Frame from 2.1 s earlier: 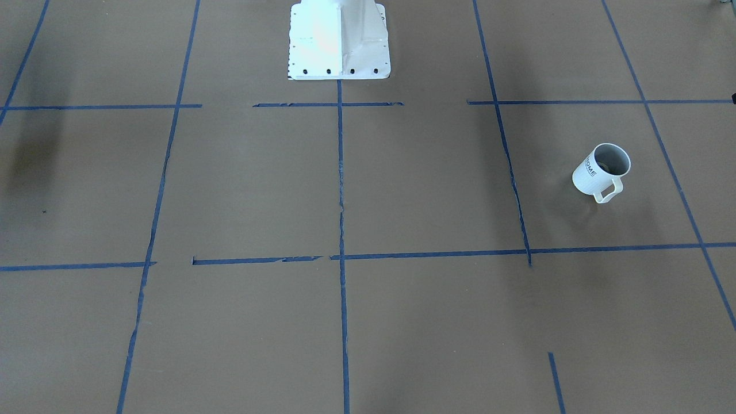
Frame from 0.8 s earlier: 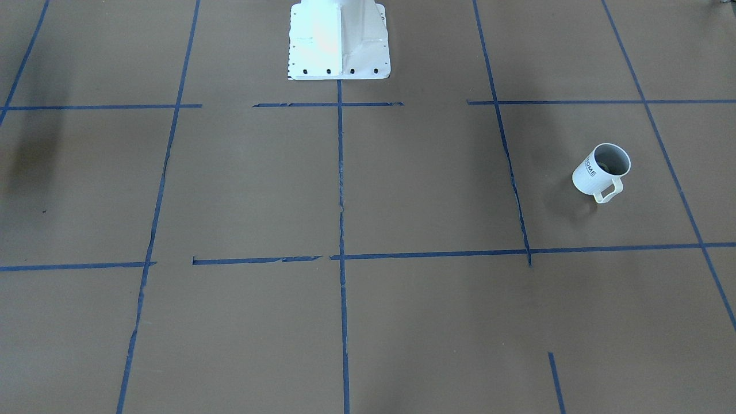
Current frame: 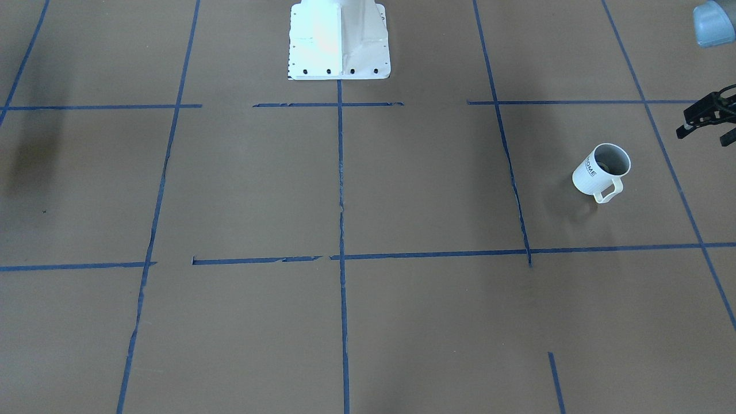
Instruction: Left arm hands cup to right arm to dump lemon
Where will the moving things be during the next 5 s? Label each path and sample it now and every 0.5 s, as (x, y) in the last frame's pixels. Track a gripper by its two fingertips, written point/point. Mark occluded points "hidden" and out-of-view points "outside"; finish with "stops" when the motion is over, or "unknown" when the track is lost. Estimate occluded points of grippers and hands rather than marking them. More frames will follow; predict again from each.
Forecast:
white mug: (601, 171) (601, 171) (601, 171) (600, 170) (598, 167) (593, 176) (569, 186) (521, 193) (466, 186) (432, 178) (408, 170)
robot's left gripper: (721, 142)/(680, 135) (665, 157)/(627, 158) (647, 164)/(610, 165) (628, 166)/(611, 166) (616, 160)/(614, 160) (619, 165)/(618, 165) (592, 178)/(591, 178) (541, 180)/(539, 181) (482, 174)/(481, 175) (437, 162)/(435, 163) (417, 154)/(415, 155)
robot's right gripper: outside outside outside outside outside outside outside (30, 162)/outside (124, 182)/(84, 221) (231, 176)/(200, 213) (322, 145)/(294, 177)

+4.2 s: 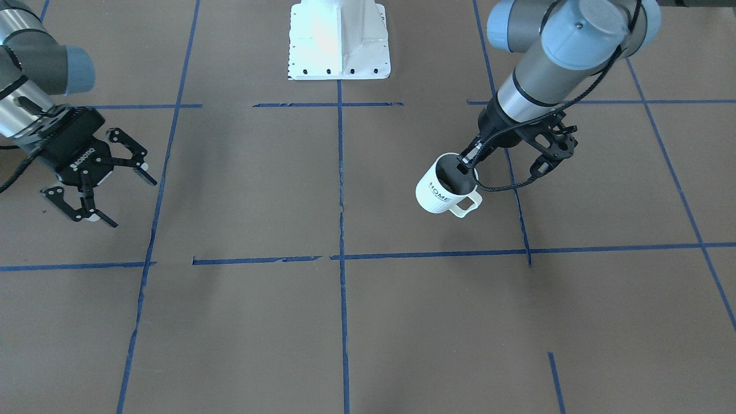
white mug: (447, 184) (424, 175) (400, 167) (376, 158) (359, 144) (348, 136) (342, 132) (339, 134) (335, 139) (291, 146) (188, 151)
yellow lemon: hidden hidden hidden hidden hidden hidden hidden (333, 139) (331, 143) (290, 149) (191, 154)
robot's left gripper: (462, 169)/(461, 170) (427, 159)/(426, 160) (411, 151)/(409, 152) (392, 143)/(391, 144) (374, 130)/(373, 131) (361, 118)/(359, 119) (358, 114)/(356, 116) (391, 93)/(363, 107) (441, 111)/(406, 126) (509, 139)/(470, 145) (595, 153)/(552, 150)
robot's right gripper: (156, 186)/(120, 225) (271, 167)/(242, 202) (337, 134)/(309, 166) (352, 122)/(327, 153) (355, 121)/(329, 152) (355, 121)/(329, 152) (354, 125)/(329, 153) (351, 129)/(326, 156) (348, 132)/(324, 159) (332, 148)/(301, 176) (250, 189)/(211, 211)

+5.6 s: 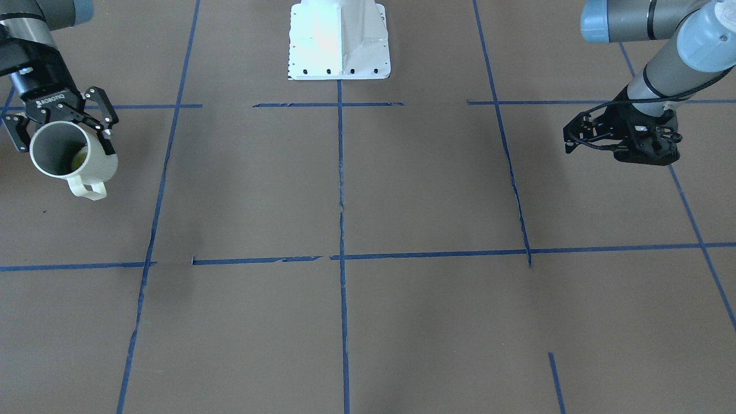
robot's right gripper: (113, 160)/(66, 177) (28, 141)/outside outside outside outside outside outside outside outside outside outside

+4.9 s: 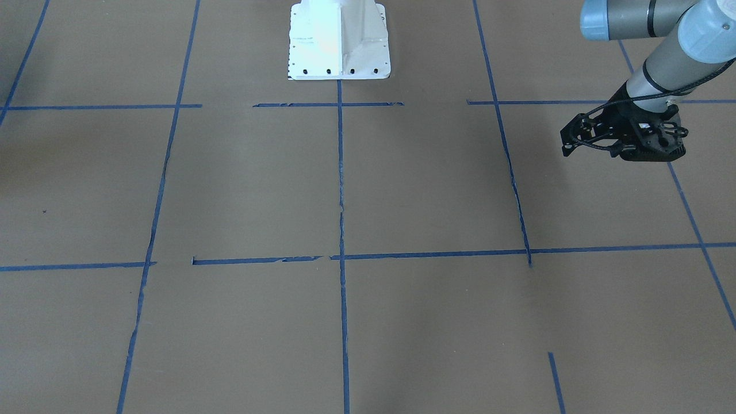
white mug: hidden hidden hidden hidden hidden hidden hidden hidden (186, 207) (293, 199) (331, 195)
robot's left gripper: (609, 154)/(565, 153) (608, 154)/(565, 153) (608, 154)/(565, 153) (608, 155)/(565, 154) (608, 155)/(565, 154) (607, 154)/(564, 153) (594, 155)/(551, 152) (552, 154)/(508, 149) (534, 151)/(491, 150) (486, 144)/(446, 152) (442, 140)/(402, 153)
robot's right gripper: outside outside outside outside outside outside outside (80, 184)/(37, 215) (215, 205)/(176, 233) (314, 196)/(277, 219) (361, 197)/(326, 216)

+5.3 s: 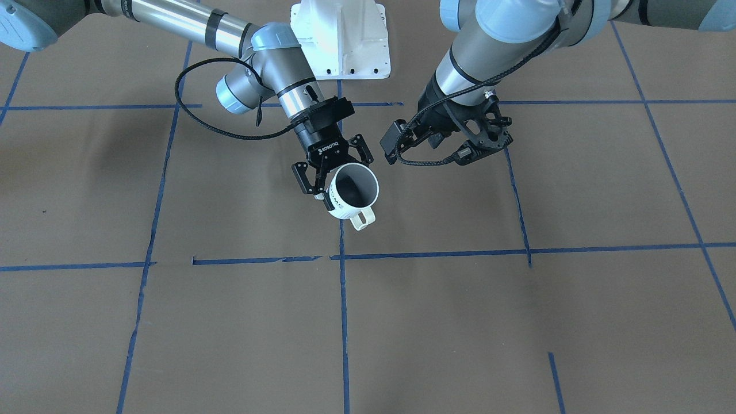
white mug: (352, 193) (359, 184) (366, 175) (370, 170) (370, 170) (371, 169) (372, 170) (373, 172) (375, 174) (421, 212) (488, 222)
robot's left gripper: (430, 146)/(391, 160) (423, 148)/(384, 162) (415, 144)/(378, 158) (407, 149)/(384, 158) (398, 153)/(387, 157) (393, 157)/(392, 157) (393, 157)/(392, 158) (392, 158)/(390, 158) (394, 161)/(393, 162) (428, 199)/(426, 200) (514, 221)/(513, 221)
robot's right gripper: (368, 191)/(334, 209) (377, 175)/(343, 191) (384, 169)/(351, 185) (388, 166)/(355, 183) (390, 164)/(357, 181) (388, 163)/(351, 182) stops

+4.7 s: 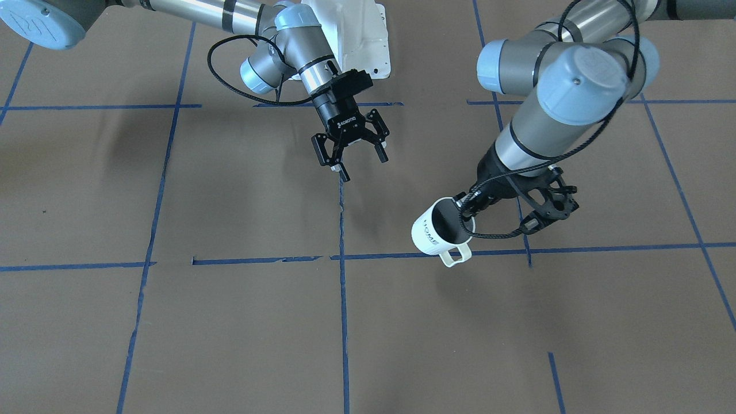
white mug: (443, 230) (524, 215) (586, 198) (611, 178) (615, 175) (608, 180) (602, 184) stops
robot's left gripper: (463, 215)/(461, 216) (557, 215)/(556, 215) (614, 185)/(612, 185) (637, 163)/(635, 163) (652, 165)/(650, 165) (640, 175)/(638, 175) (625, 176)/(624, 176) (627, 176)/(621, 176) (659, 168)/(622, 166) outside/(715, 135) outside
robot's right gripper: (385, 162)/(350, 180) (380, 176)/(343, 192) (349, 217)/(307, 237) (248, 238)/(196, 257) (112, 219)/(53, 243) (21, 194)/outside outside outside outside outside outside

